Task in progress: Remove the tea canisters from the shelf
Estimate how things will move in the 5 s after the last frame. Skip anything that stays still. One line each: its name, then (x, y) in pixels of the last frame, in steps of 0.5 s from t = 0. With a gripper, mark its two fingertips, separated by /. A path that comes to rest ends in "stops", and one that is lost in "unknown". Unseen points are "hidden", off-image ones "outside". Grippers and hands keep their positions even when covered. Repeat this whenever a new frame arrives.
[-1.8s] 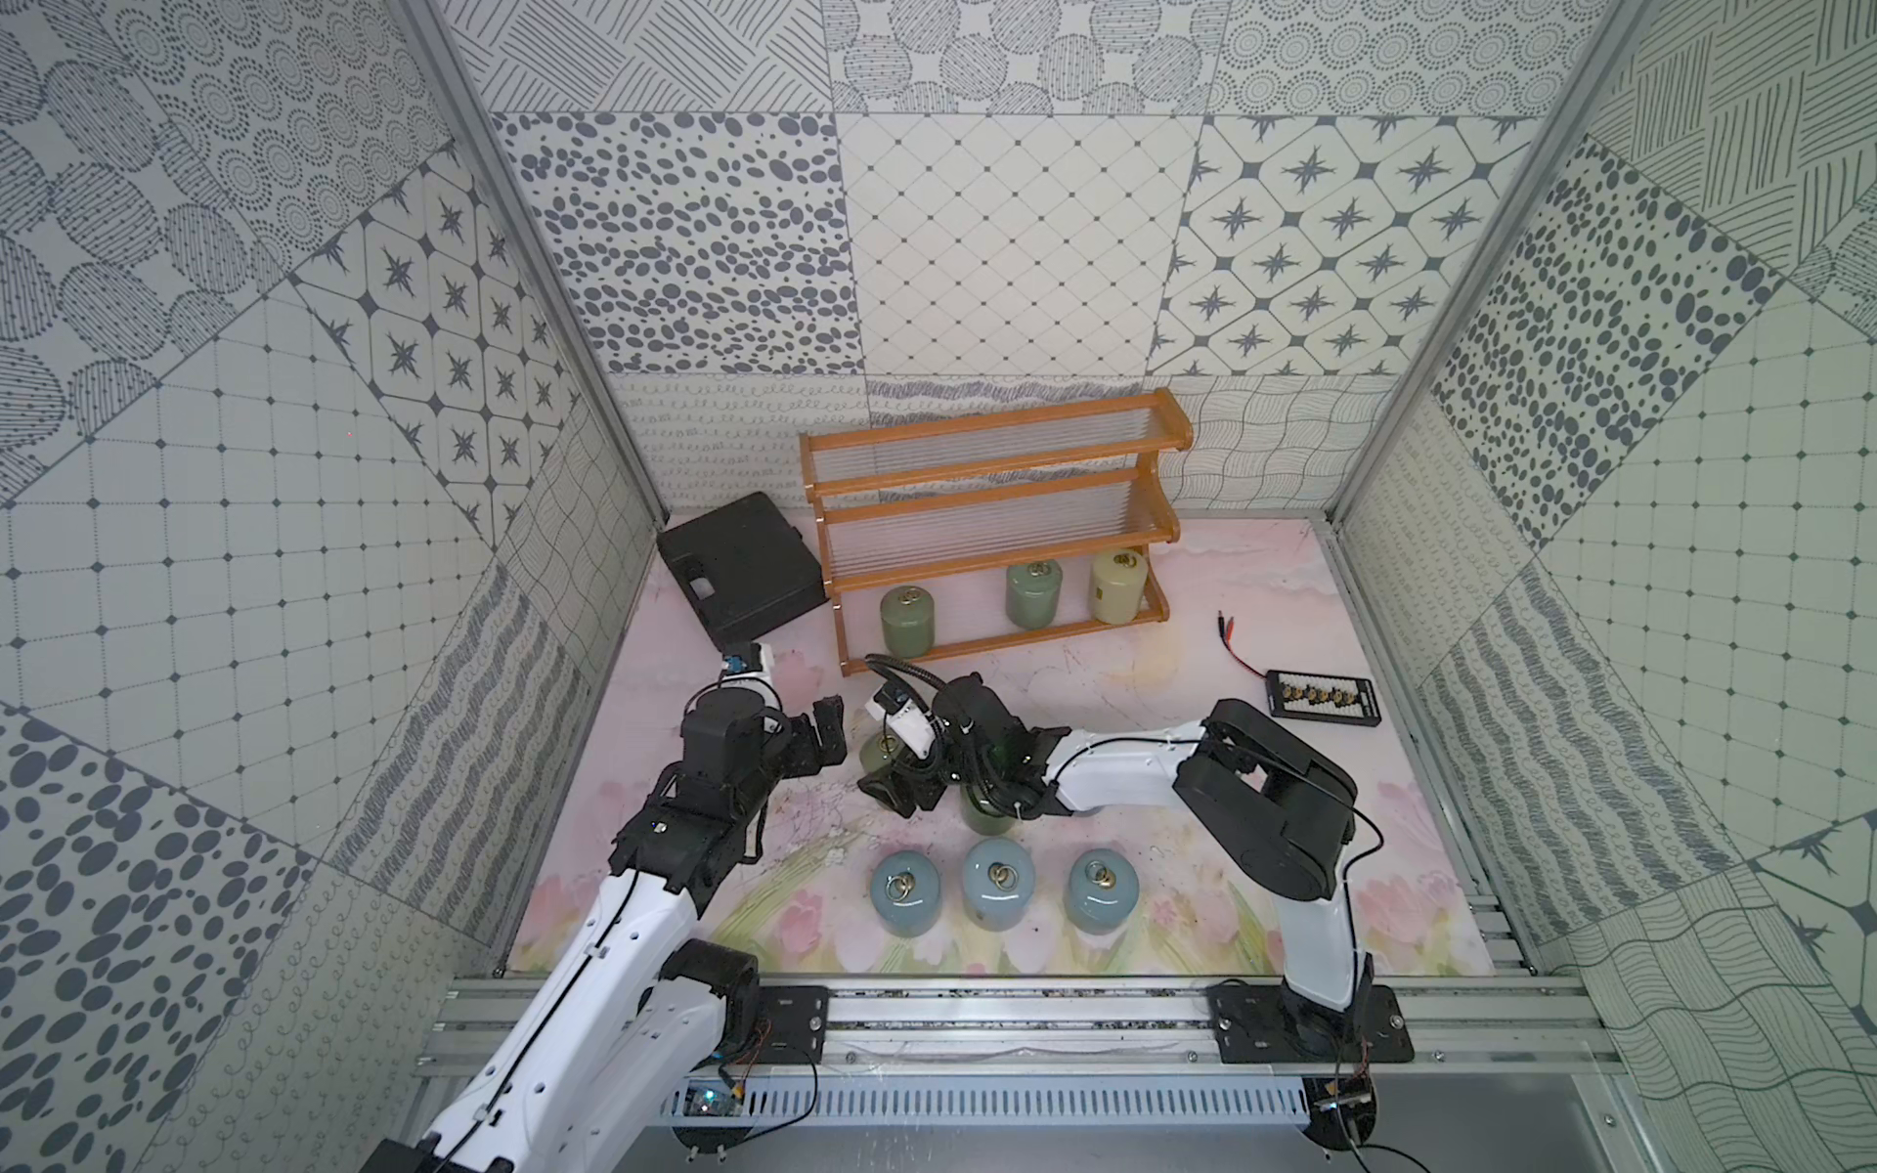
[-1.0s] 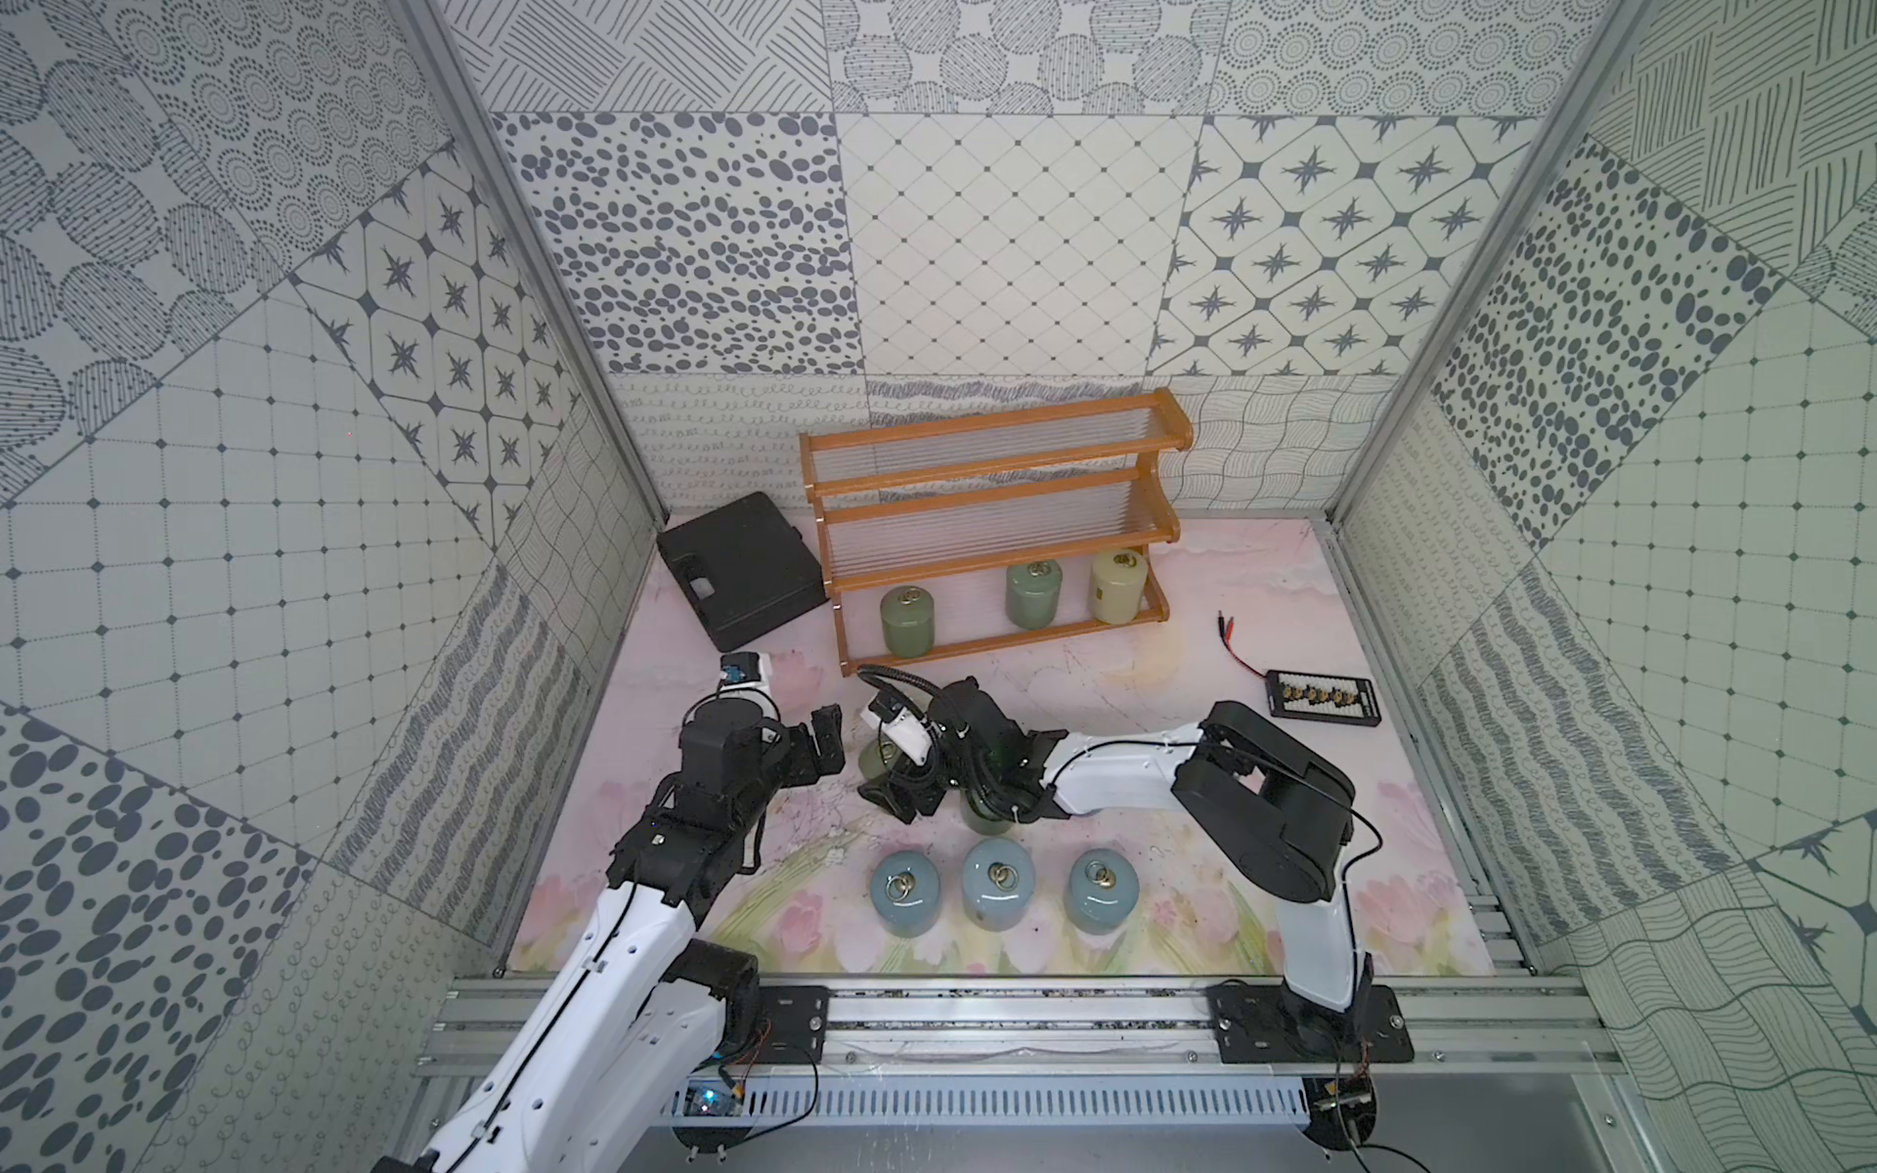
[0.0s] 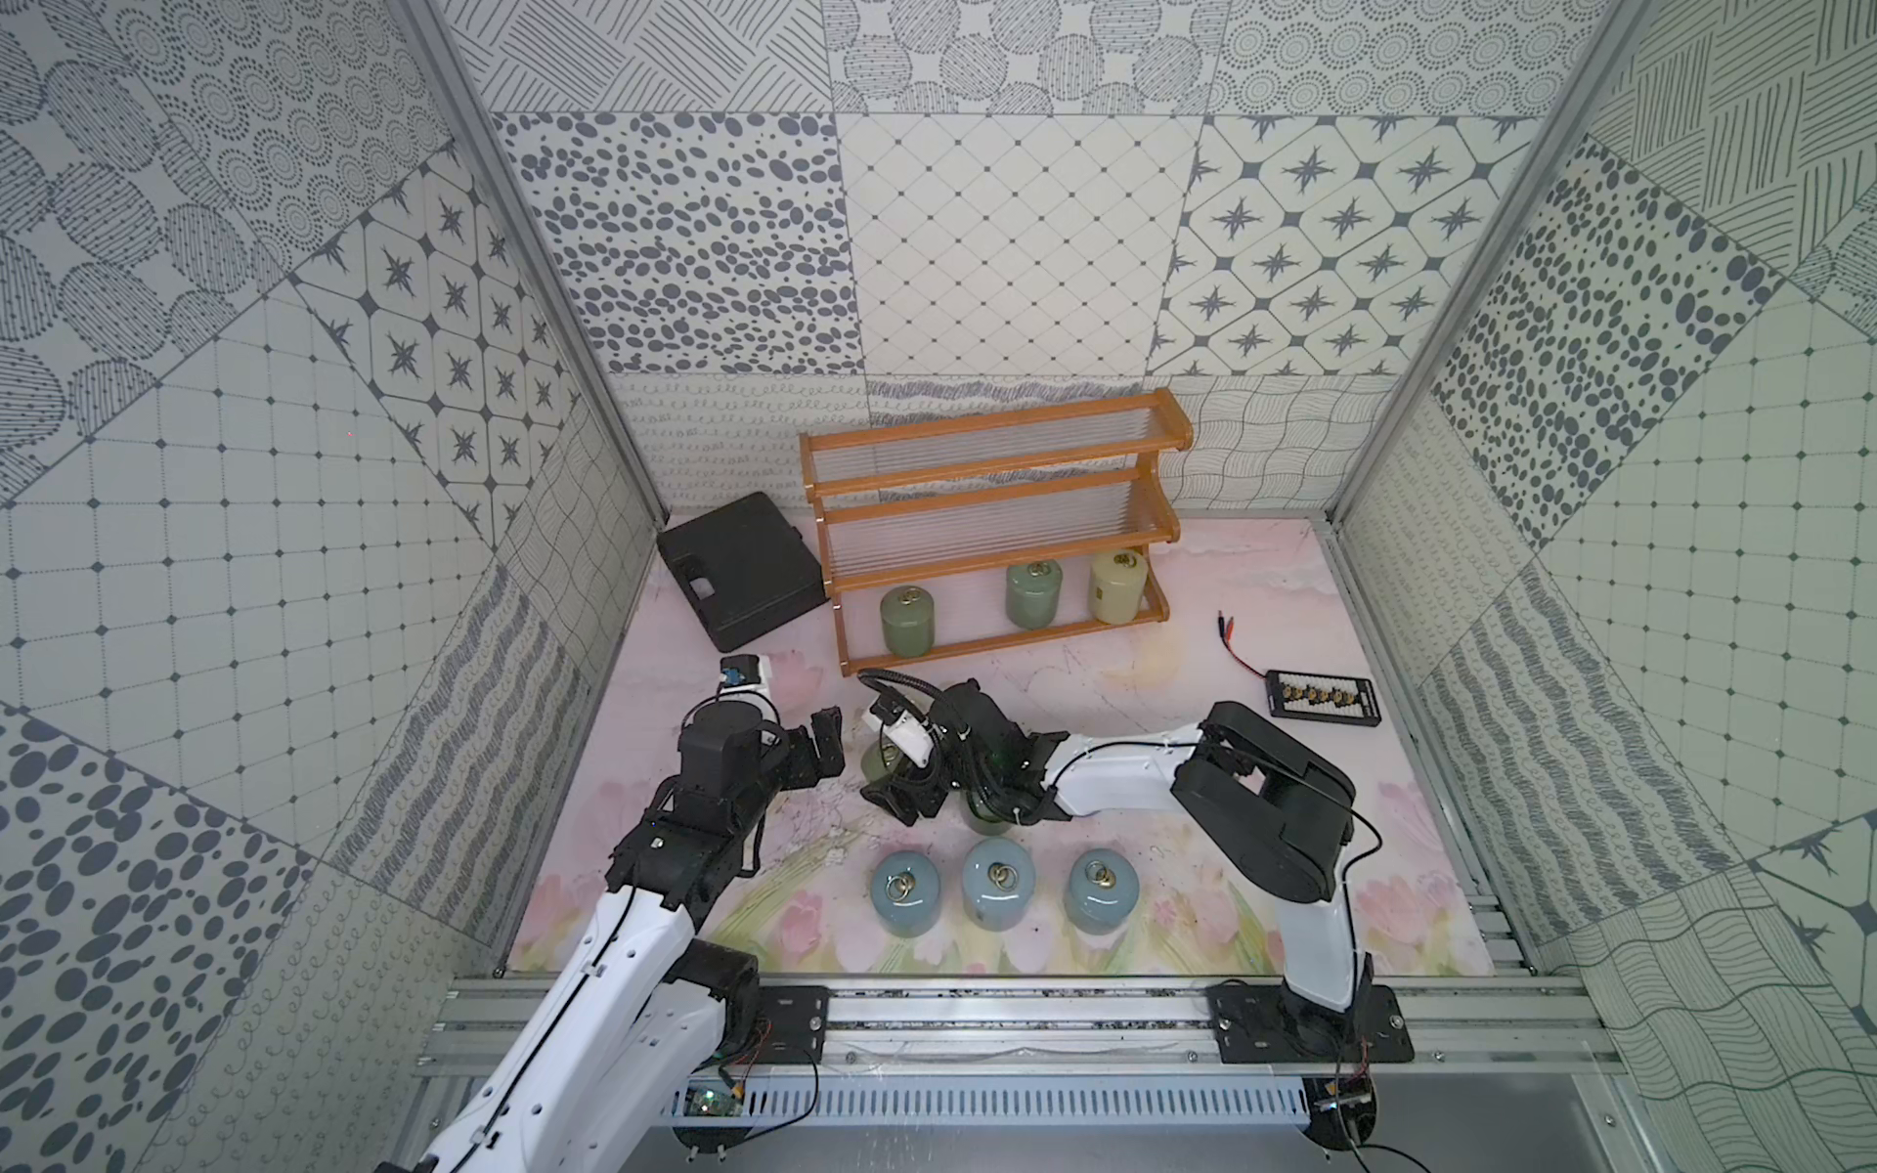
robot's left gripper: (761, 723)/(836, 713) (762, 723)/(837, 713) (762, 727)/(836, 716) (763, 728)/(837, 718) (763, 728)/(838, 718) (780, 730)/(852, 721) (827, 694)/(896, 691) (881, 647)/(947, 651) (887, 620)/(952, 623) stops
robot's right gripper: (861, 796)/(891, 748) (859, 796)/(890, 747) (862, 799)/(893, 750) (866, 804)/(897, 752) (866, 799)/(899, 743) (903, 711)/(947, 659) (1024, 684)/(1084, 660) (1071, 686)/(1134, 672) stops

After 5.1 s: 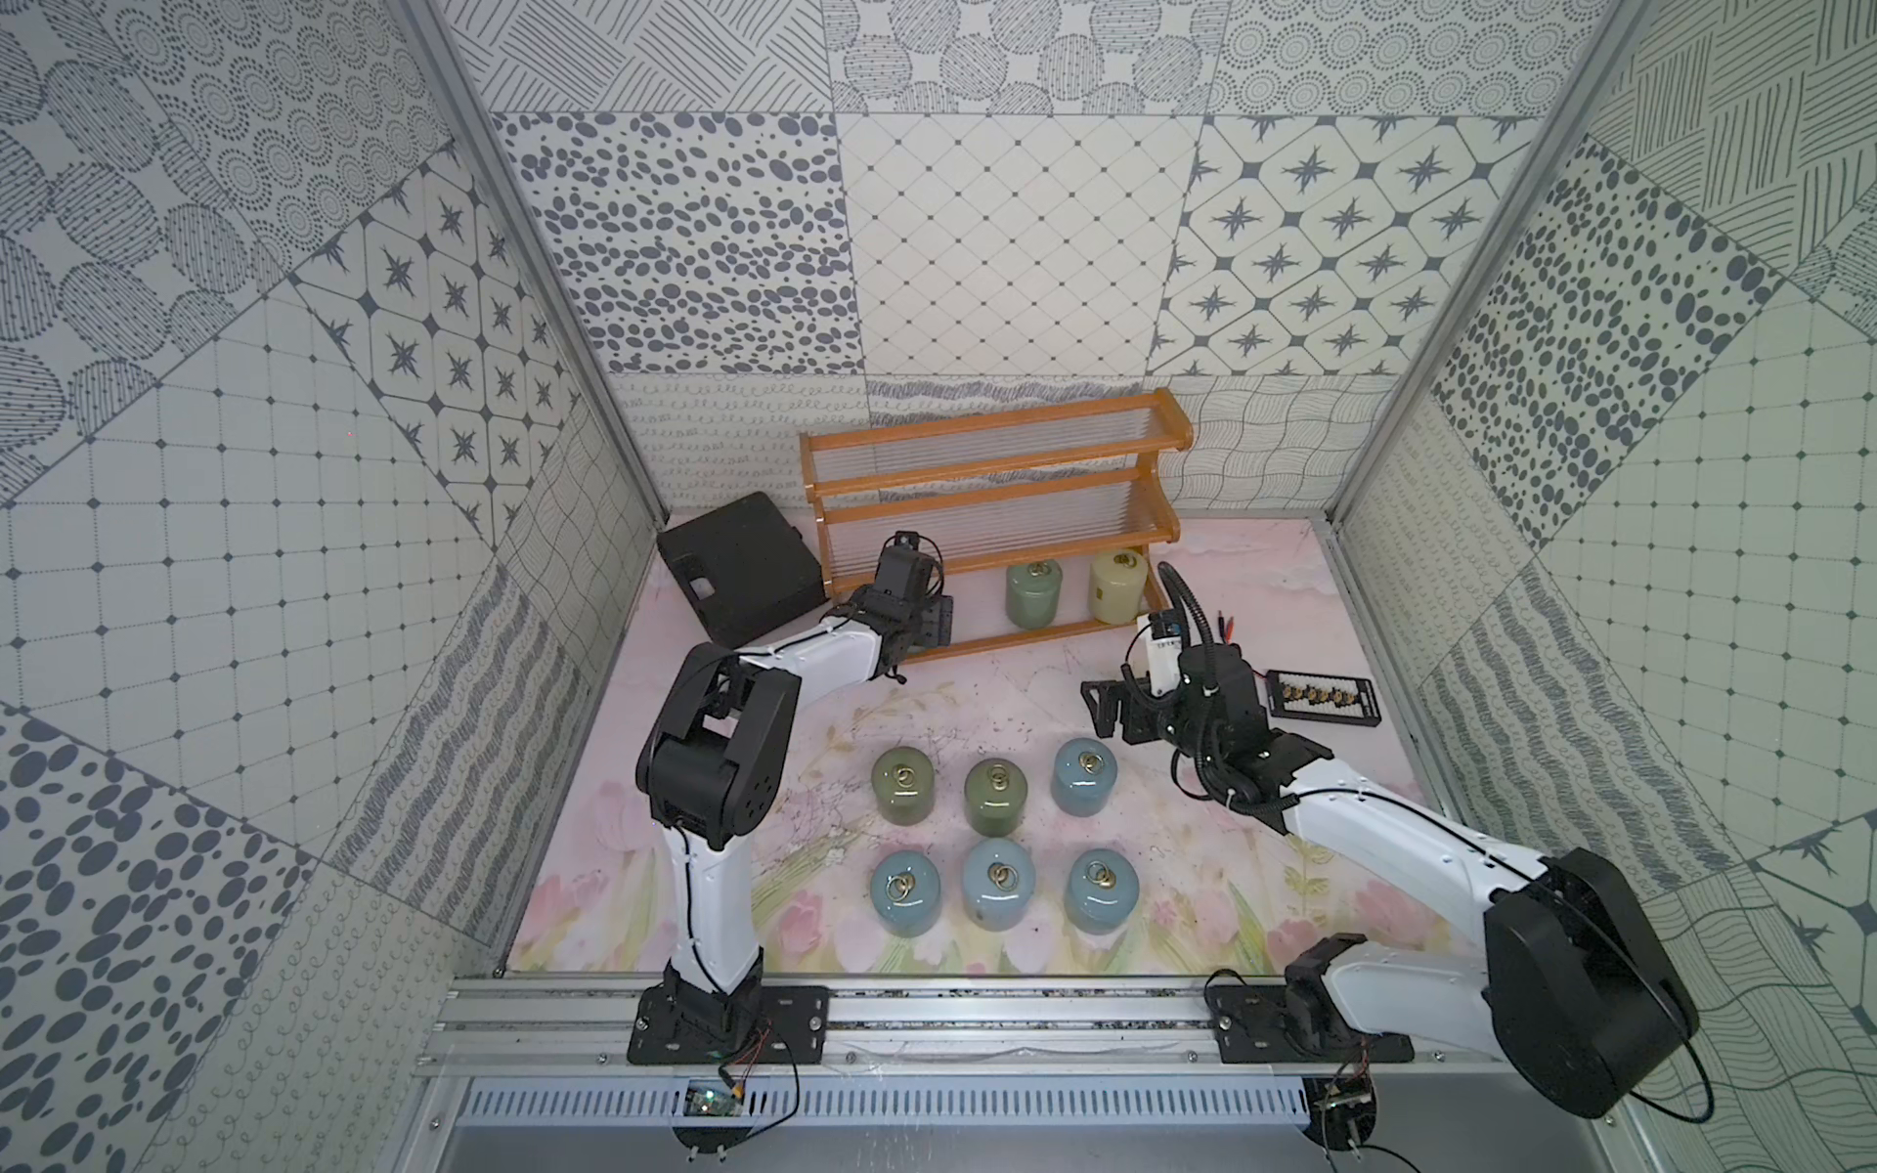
dark green tea canister: (915, 619) (921, 625) (953, 651) (978, 681) (989, 705) stops
robot's left gripper: (887, 607)/(944, 612) (897, 611)/(950, 618) (938, 632)/(990, 647) (970, 673)/(1020, 695) (978, 696)/(1028, 721) (980, 696)/(1030, 720) (979, 695)/(1029, 718) (967, 698)/(1024, 723) (966, 687)/(1030, 714) (952, 667)/(1019, 695) (888, 700)/(959, 721)
robot's right gripper: (1083, 688)/(1145, 678) (1084, 692)/(1147, 683) (1086, 689)/(1150, 681) (1097, 691)/(1161, 684) (1099, 696)/(1163, 689) (1101, 699)/(1166, 692) (1103, 698)/(1167, 692) (1104, 697)/(1168, 691) (1106, 696)/(1169, 690) (1111, 631)/(1175, 626) (1109, 603)/(1169, 597)

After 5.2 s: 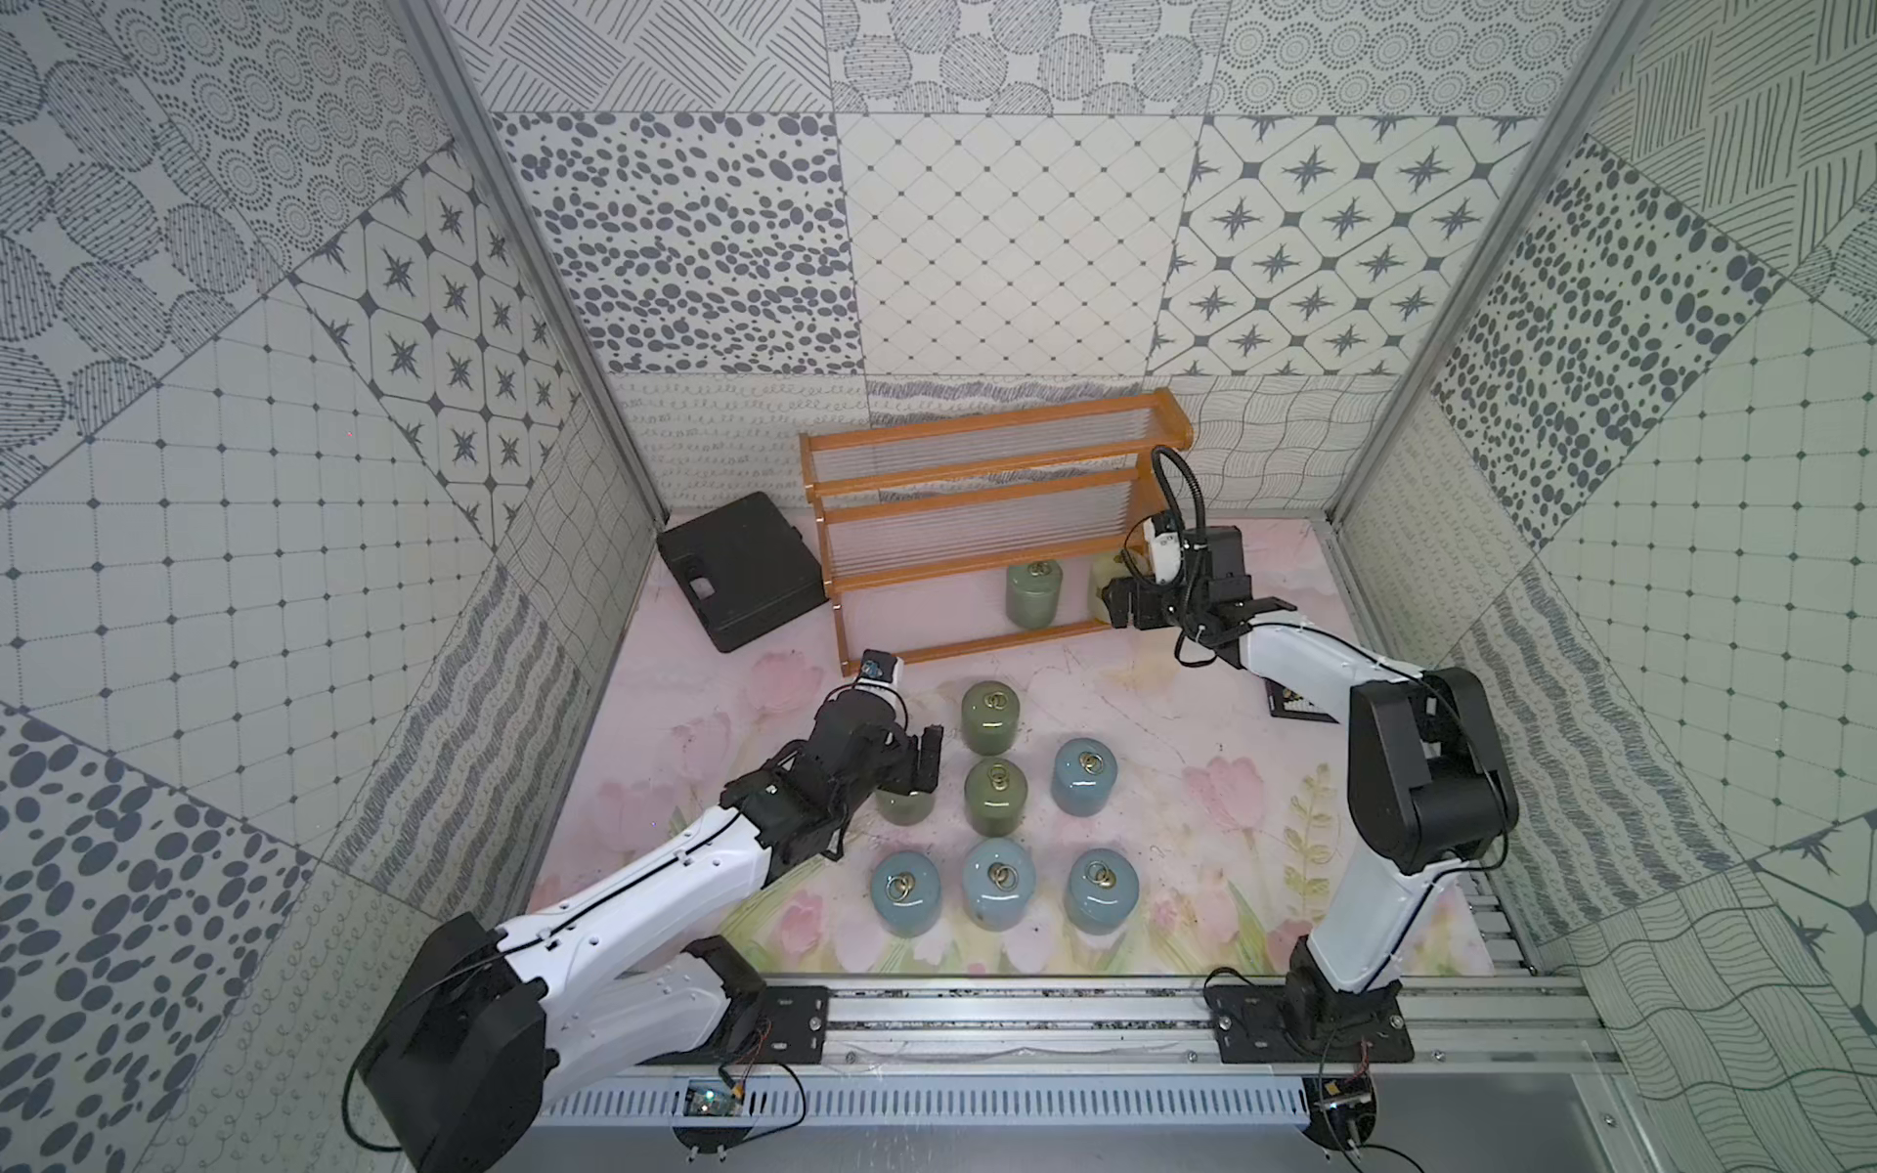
pale yellow tea canister: (1117, 584) (1117, 584) (1117, 585) (1117, 588) (1119, 600) (1098, 639) (1070, 677) stops
robot's left gripper: (867, 716)/(940, 732) (849, 738)/(923, 747) stops
robot's right gripper: (1104, 593)/(1163, 587) (1093, 581)/(1151, 572) (1088, 568)/(1145, 559) (1086, 576)/(1139, 566) (1088, 583)/(1136, 572) (1068, 629)/(1115, 614) (1038, 671)/(1085, 652) (1043, 681)/(1092, 662) stops

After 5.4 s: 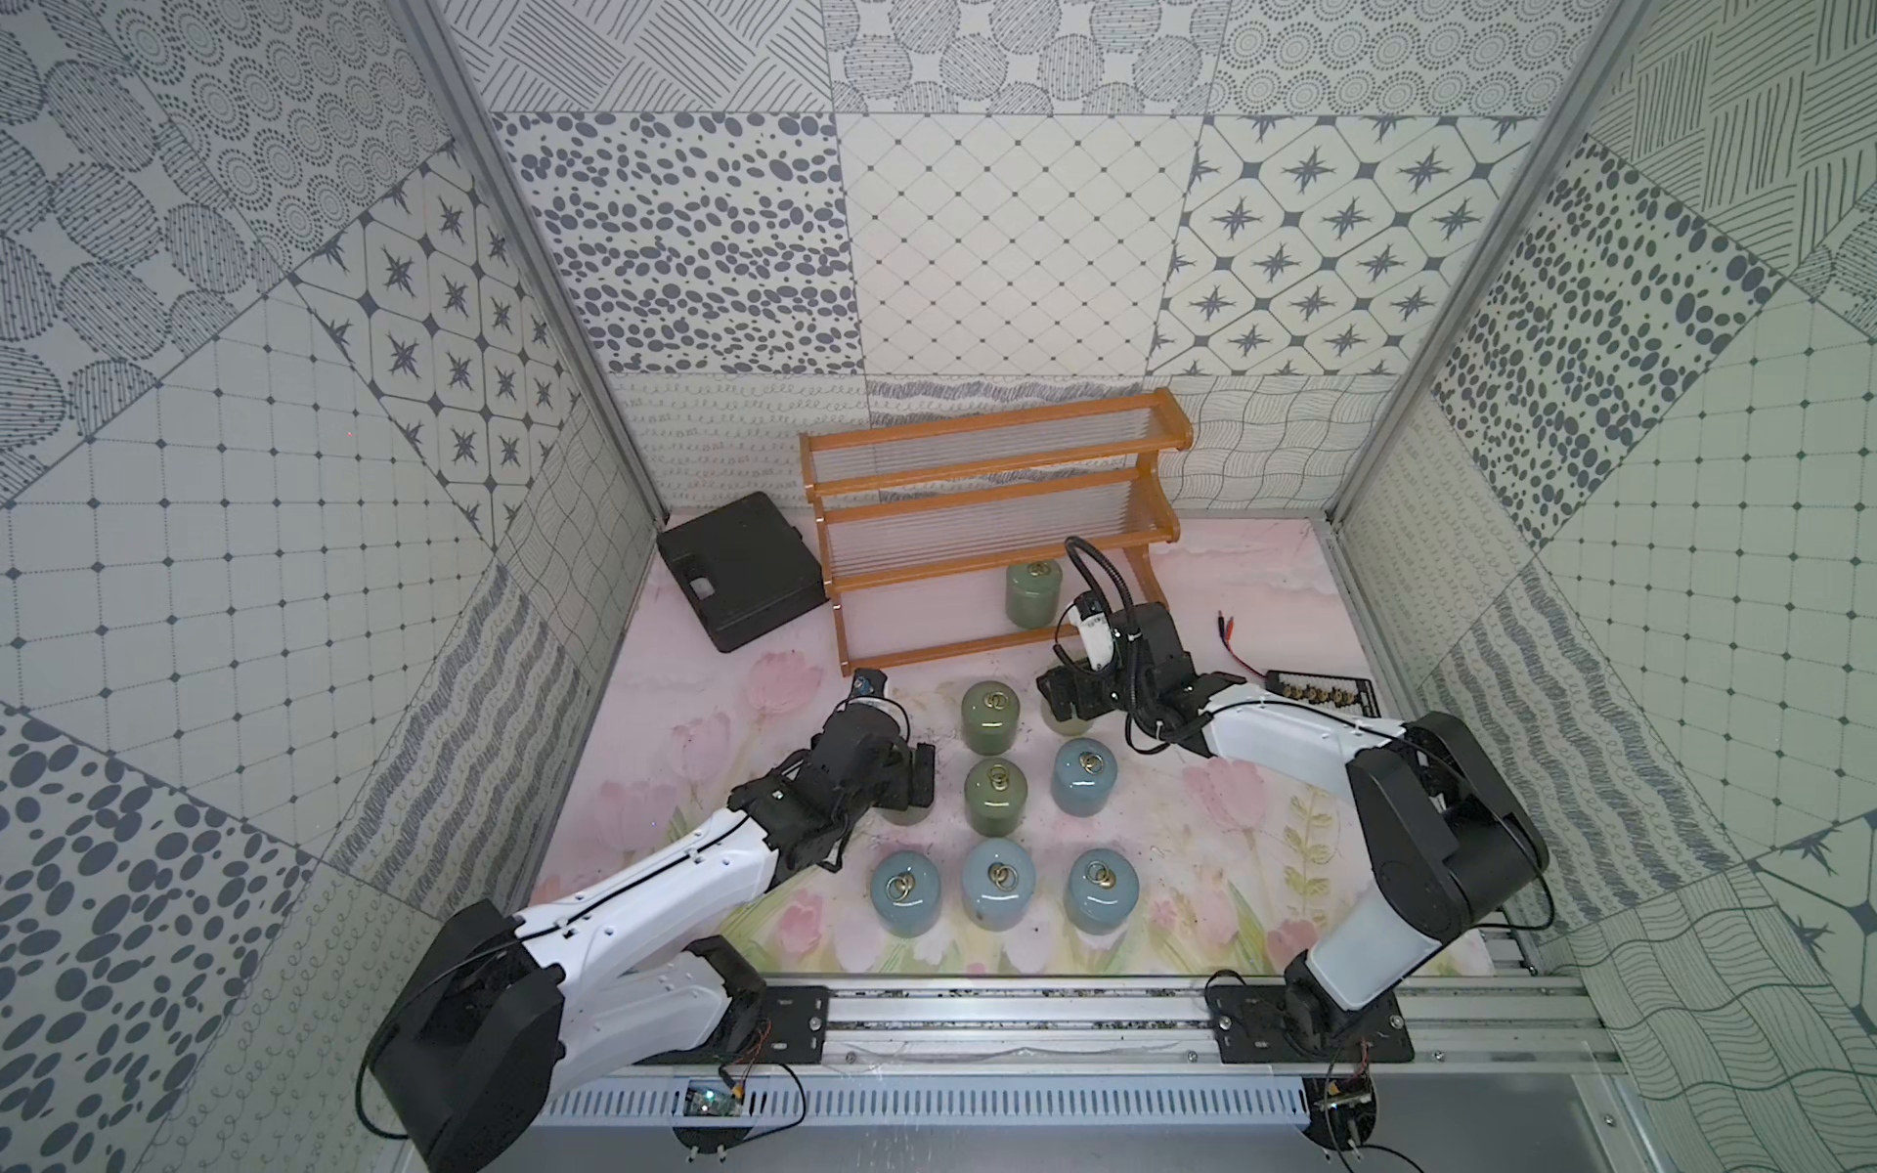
sage green tea canister: (1032, 592) (1032, 592) (1032, 592) (1036, 592) (1044, 593) (1048, 594) (1043, 592) (1040, 594) (1033, 602) (1016, 619) (972, 653)
robot's left gripper: (858, 744)/(931, 752) (905, 677)/(978, 690) (974, 625)/(1043, 642) (1007, 596)/(1074, 610) (1009, 594)/(1075, 604) (1007, 590)/(1072, 597) (1002, 583)/(1066, 589) (1009, 582)/(1064, 588) (1005, 589)/(1060, 597) (995, 602)/(1051, 614) (944, 630)/(1002, 646)
robot's right gripper: (1037, 683)/(1092, 664) (1063, 641)/(1126, 625) (1129, 642)/(1196, 641) (1132, 655)/(1199, 654) (1138, 657)/(1206, 658) stops

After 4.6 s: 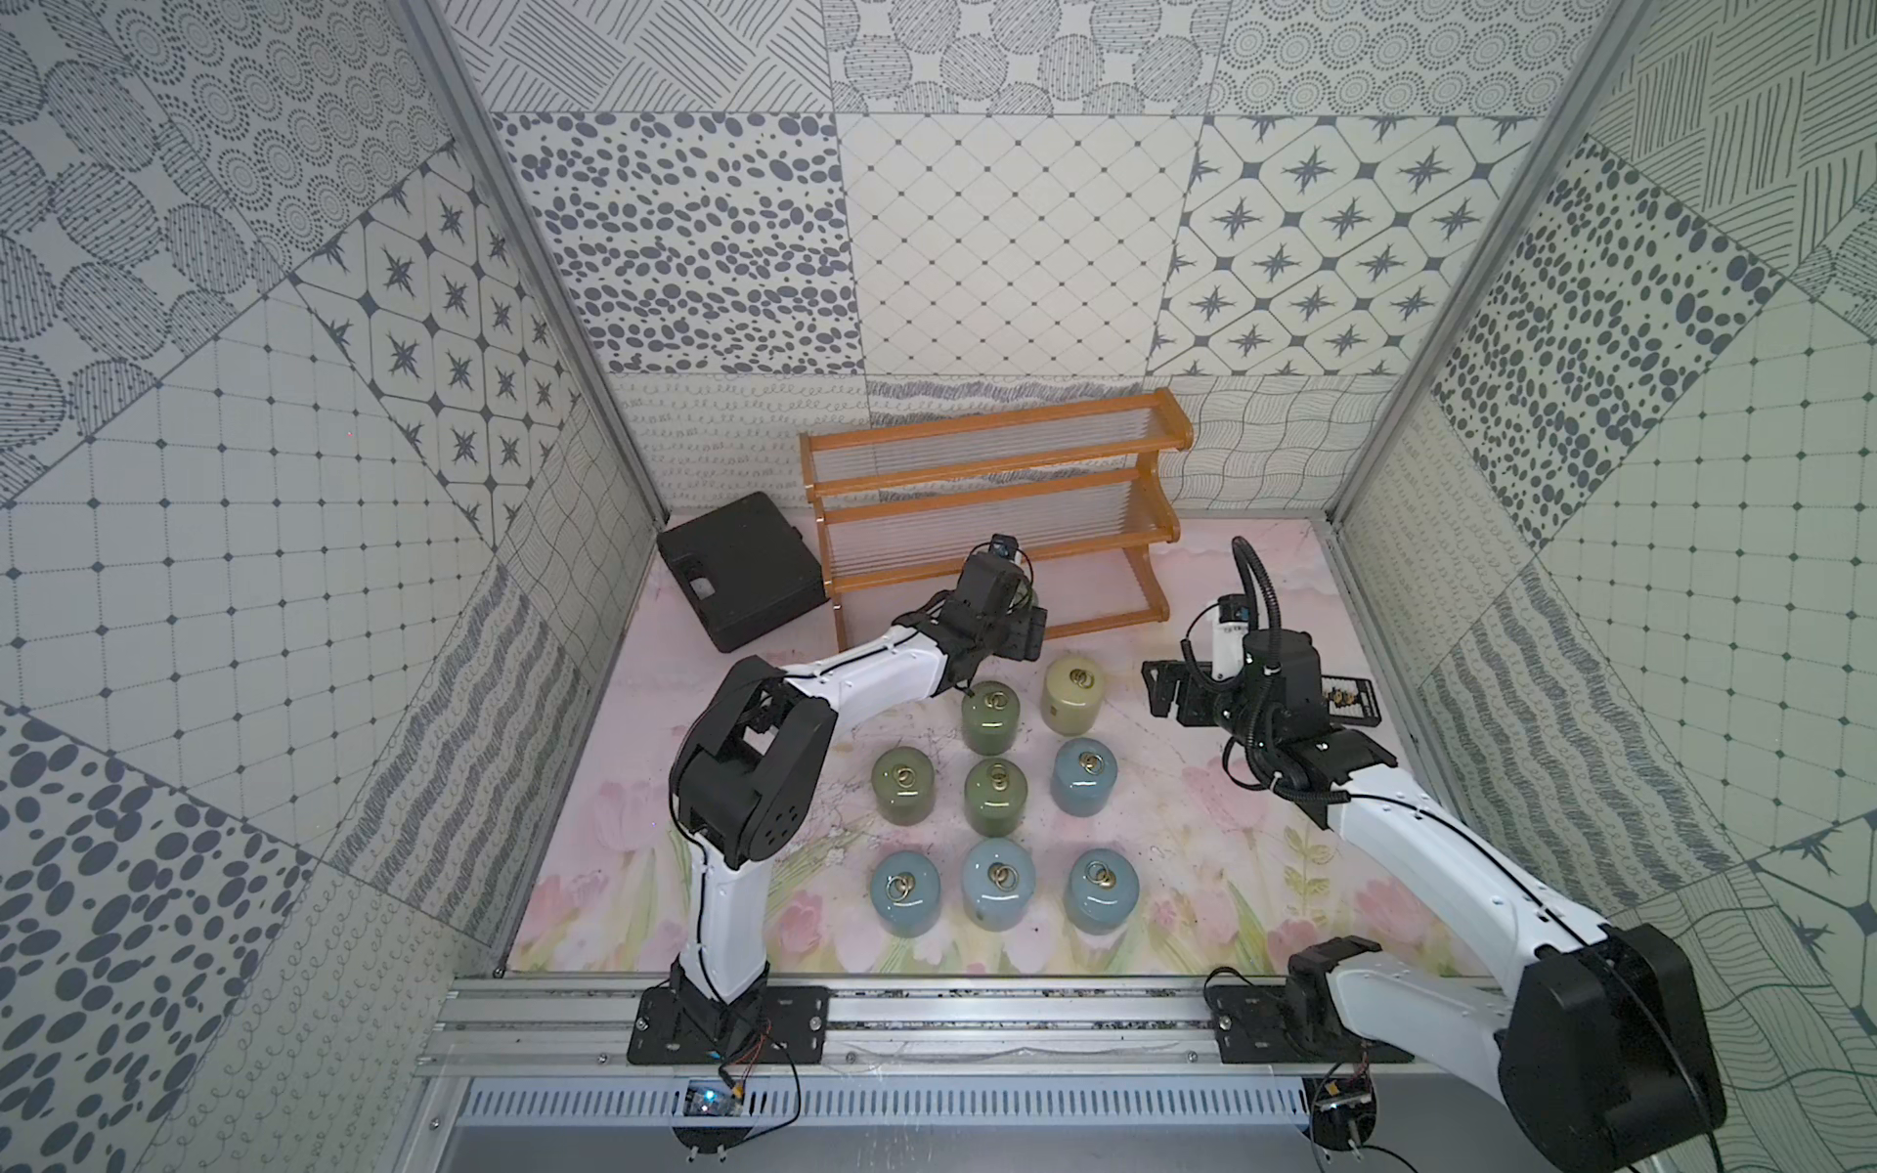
sage green tea canister: (1009, 625) (959, 663) (922, 693) (908, 705) stops
robot's left gripper: (985, 608)/(1041, 621) (930, 642)/(989, 659) (884, 680)/(944, 694) (872, 699)/(932, 709) (881, 697)/(940, 705) (882, 697)/(941, 705) (883, 698)/(941, 706) (883, 702)/(945, 710) (881, 700)/(946, 708) (872, 701)/(940, 711) (865, 701)/(936, 711)

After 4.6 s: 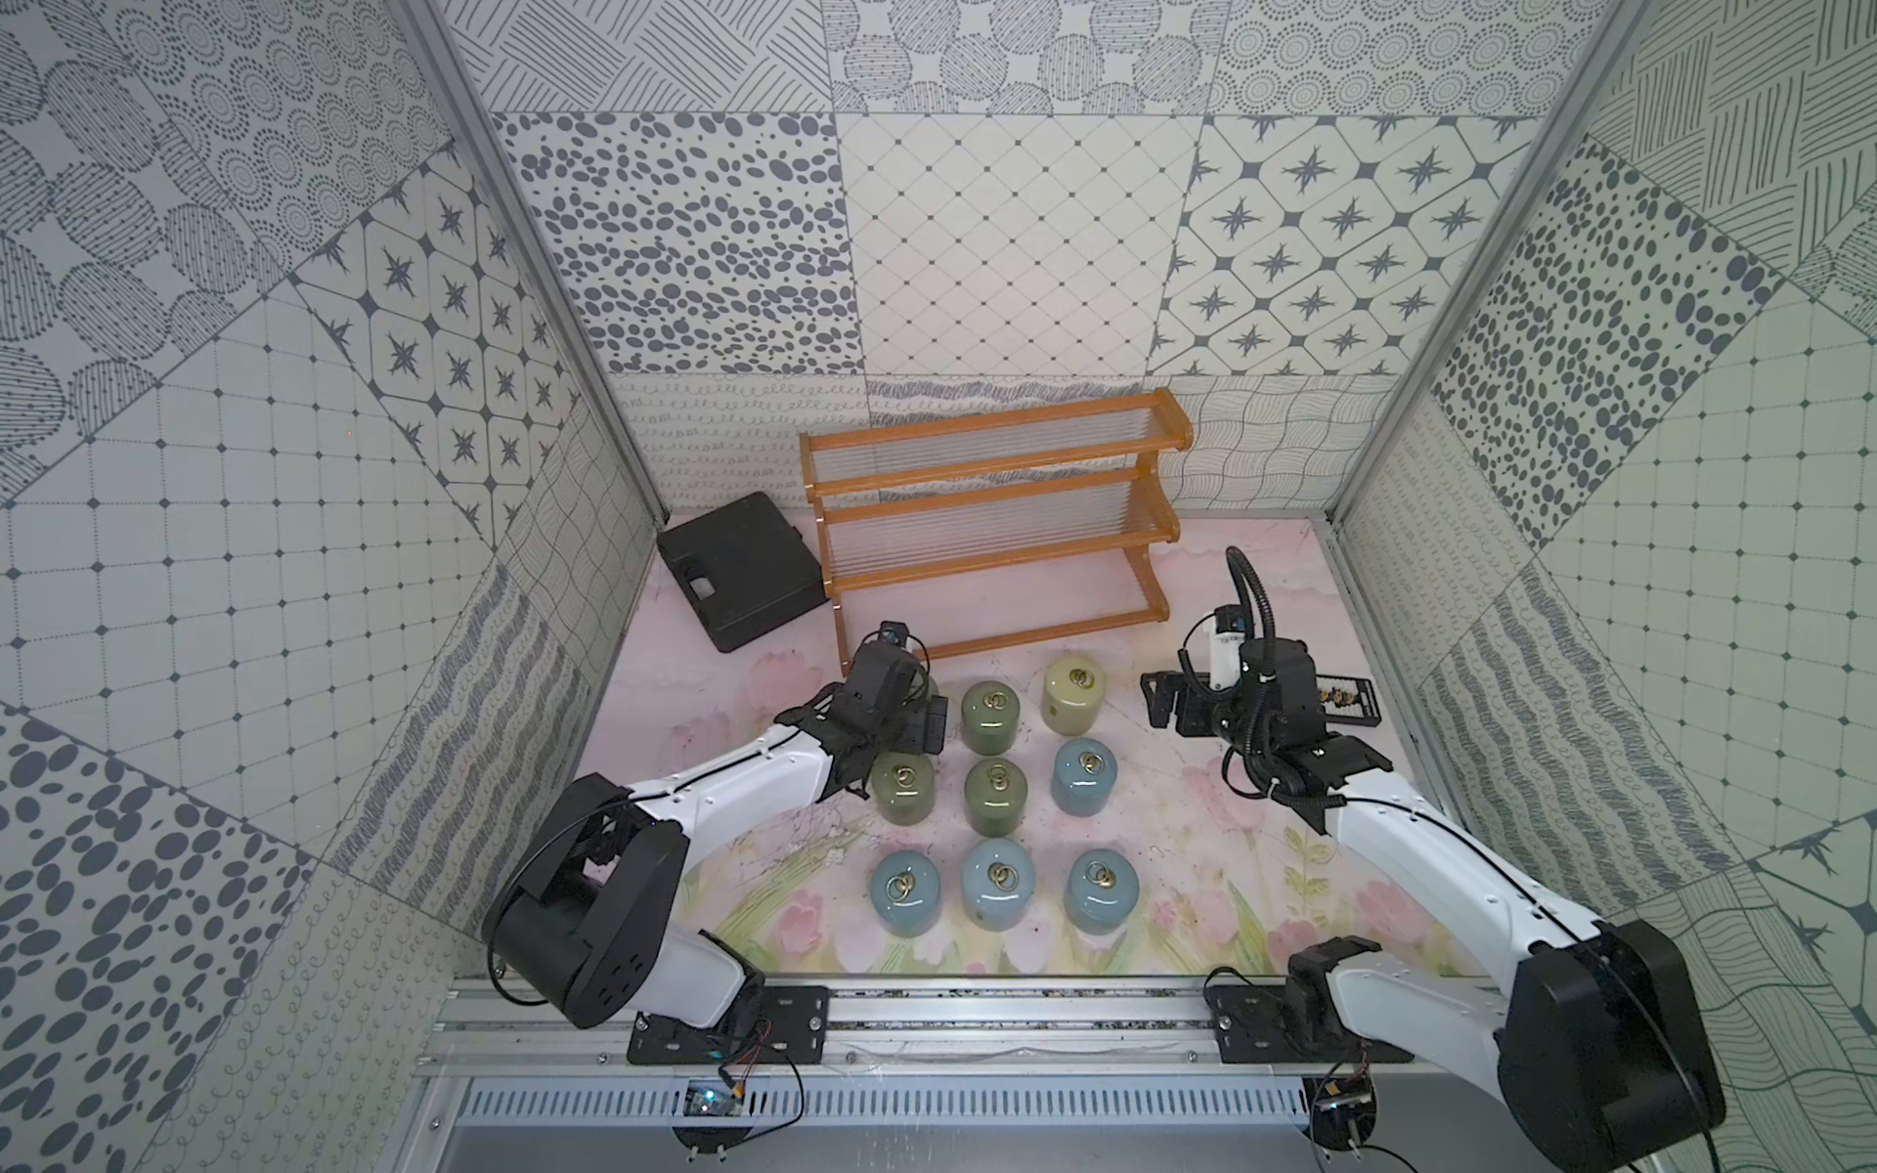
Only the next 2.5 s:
robot's left gripper: (871, 702)/(938, 712) (864, 698)/(934, 709) (781, 682)/(855, 682) (745, 714)/(815, 708) (748, 689)/(817, 684) (749, 684)/(817, 680)
robot's right gripper: (1143, 679)/(1210, 680) (1146, 678)/(1214, 679) (1188, 659)/(1261, 666) stops

